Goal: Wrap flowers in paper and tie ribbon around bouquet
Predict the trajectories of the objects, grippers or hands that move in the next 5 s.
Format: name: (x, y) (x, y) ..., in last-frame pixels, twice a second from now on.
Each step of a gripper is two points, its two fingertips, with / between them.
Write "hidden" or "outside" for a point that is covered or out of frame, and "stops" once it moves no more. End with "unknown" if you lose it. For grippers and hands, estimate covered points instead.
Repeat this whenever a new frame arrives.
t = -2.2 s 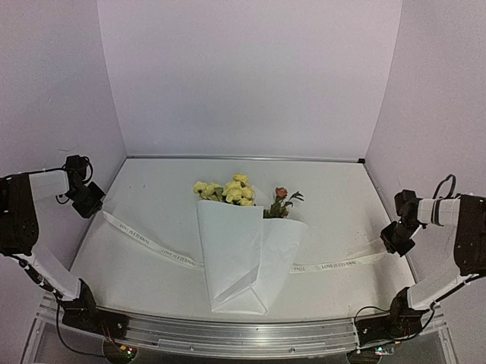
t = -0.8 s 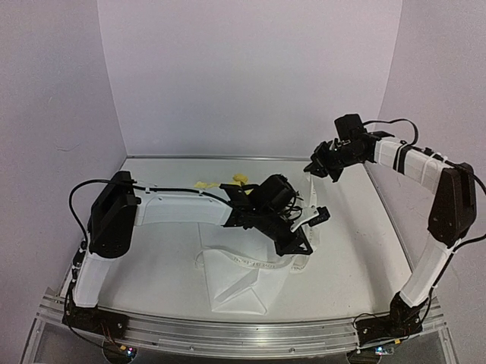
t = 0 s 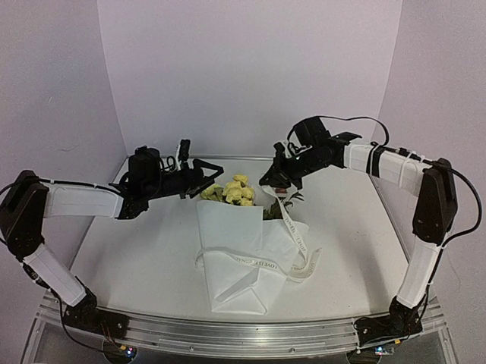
cream printed ribbon: (271, 252) (269, 254) (268, 254) (266, 253) (261, 251) (259, 249) (260, 248) (264, 247) (267, 248) (269, 250) (270, 251)
left gripper: (223, 169)/(214, 181) (227, 178)/(226, 205) (237, 191)/(237, 208) (244, 201)/(244, 203) (238, 197)/(236, 200) (233, 196)/(231, 199) (226, 198)/(224, 201) (217, 205)/(216, 208) (214, 213)/(212, 216) (224, 221)/(222, 224) (229, 229)/(227, 232)
right gripper: (259, 182)/(260, 185) (243, 199)/(244, 202) (245, 213)/(247, 217) (257, 229)/(259, 233) (268, 254)/(276, 261) (272, 263)/(283, 277) (282, 248)/(292, 267) (293, 234)/(300, 248) (296, 232)/(301, 238) (283, 222)/(294, 229) (258, 222)/(269, 229)

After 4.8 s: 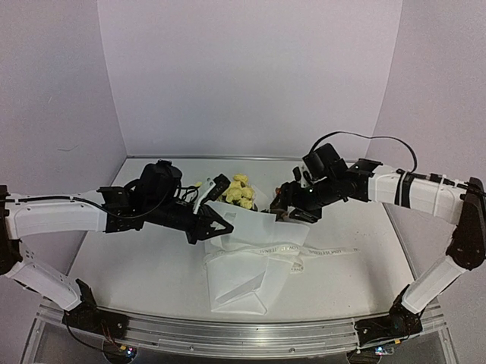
left gripper: (234, 227)/(232, 231) (223, 230)/(222, 234) (231, 237)/(229, 241) (236, 244)/(234, 248) (235, 250)/(232, 254) (235, 254)/(233, 257) (237, 256)/(234, 259) (222, 237)/(220, 241) (219, 250)/(217, 253) (221, 253)/(218, 256) (219, 258)/(217, 261)
right gripper: (270, 208)/(289, 217) (243, 238)/(247, 242) (247, 232)/(259, 236) (247, 226)/(267, 232) (241, 222)/(260, 233) (232, 231)/(245, 252) (232, 237)/(240, 243) (253, 225)/(254, 228) (246, 250)/(248, 253) (236, 268)/(239, 271) (231, 274)/(234, 277)

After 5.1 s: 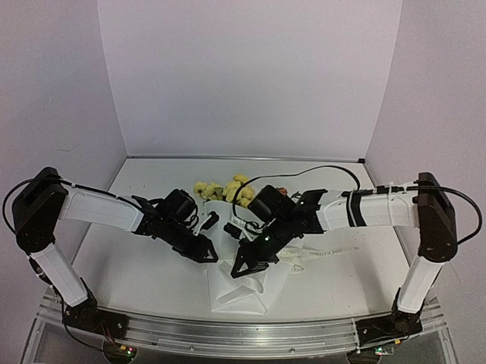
left gripper: (219, 259)/(216, 262) (216, 256)/(214, 259) (216, 255)/(214, 258) (216, 252)/(214, 255) (216, 250)/(214, 253) (215, 247)/(212, 250) (214, 243)/(211, 246) (212, 241)/(210, 244) (218, 243)/(216, 246) (219, 249)/(217, 252) (217, 246)/(214, 249)
right gripper: (231, 275)/(233, 278) (232, 279)/(234, 282) (230, 268)/(232, 271) (230, 265)/(232, 268) (233, 263)/(235, 266) (234, 266)/(236, 269) (231, 268)/(232, 271) (227, 264)/(229, 267) (228, 264)/(229, 267) (229, 265)/(231, 268) (225, 261)/(227, 264)

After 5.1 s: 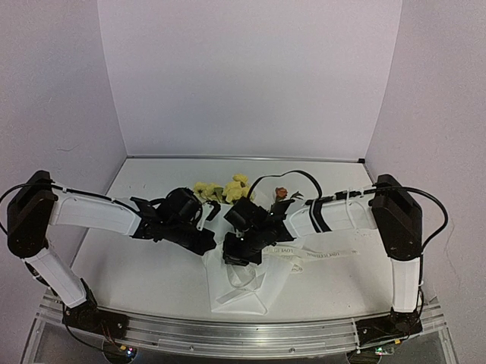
cream printed ribbon: (265, 258) (264, 258) (262, 257) (261, 256) (260, 256) (259, 256) (259, 256) (258, 255) (256, 253) (254, 252) (249, 251)
left gripper: (216, 245)/(214, 249) (220, 249)/(218, 252) (219, 242)/(213, 246) (218, 235)/(207, 241) (216, 228)/(202, 236) (214, 232)/(205, 238) (212, 235)/(208, 239) (204, 231)/(201, 235) (193, 223)/(190, 227) (181, 216)/(179, 219) (168, 214)/(166, 217)
right gripper: (225, 261)/(226, 264) (219, 252)/(221, 255) (217, 253)/(219, 256) (215, 254)/(217, 257) (214, 255)/(216, 258) (224, 248)/(228, 255) (234, 241)/(239, 252) (251, 239)/(258, 253) (272, 240)/(279, 257) (294, 241)/(301, 260) (307, 248)/(312, 260)

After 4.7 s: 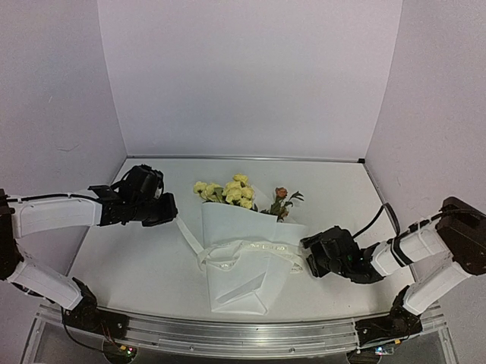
cream printed ribbon: (253, 251) (247, 251) (241, 255) stops
left gripper: (178, 213)/(175, 217) (162, 214)/(160, 218) (139, 230)/(137, 233) (120, 243)/(117, 247) (126, 233)/(120, 243) (132, 223)/(122, 239) (146, 221)/(136, 239) (174, 230)/(165, 244) (202, 240)/(195, 249) (212, 243)/(207, 250) (211, 243)/(207, 248)
right gripper: (301, 241)/(308, 262) (311, 253)/(314, 259) (321, 257)/(323, 261) (328, 258)/(330, 261) (325, 252)/(327, 255) (322, 246)/(324, 249) (318, 243)/(321, 248) (310, 246)/(317, 256) (303, 249)/(314, 264) (298, 251)/(310, 266) (296, 251)/(305, 266)

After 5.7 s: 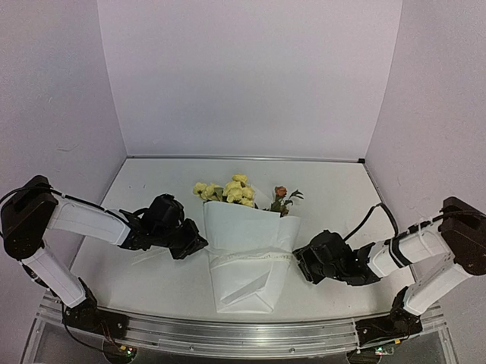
paper-wrapped flower bouquet: (247, 244) (246, 244) (246, 244) (243, 241) (238, 237) (233, 233) stops
cream printed ribbon: (238, 256) (238, 256) (237, 255) (235, 255) (231, 256) (227, 256) (225, 254) (227, 256) (232, 256) stops
left gripper: (208, 243)/(207, 245) (203, 243)/(202, 246) (199, 244)/(197, 246) (183, 244)/(181, 246) (159, 244)/(157, 246) (135, 244)/(133, 246) (123, 243)/(122, 246) (123, 237)/(120, 242) (134, 217)/(125, 230) (191, 216)/(179, 225) (214, 223)/(205, 228)
right gripper: (292, 252)/(298, 265) (294, 251)/(298, 260) (296, 250)/(298, 255) (306, 250)/(308, 254) (321, 252)/(323, 255) (336, 254)/(338, 257) (341, 254)/(343, 257) (336, 260)/(341, 264) (314, 250)/(326, 256) (254, 237)/(265, 242) (236, 240)/(248, 245)

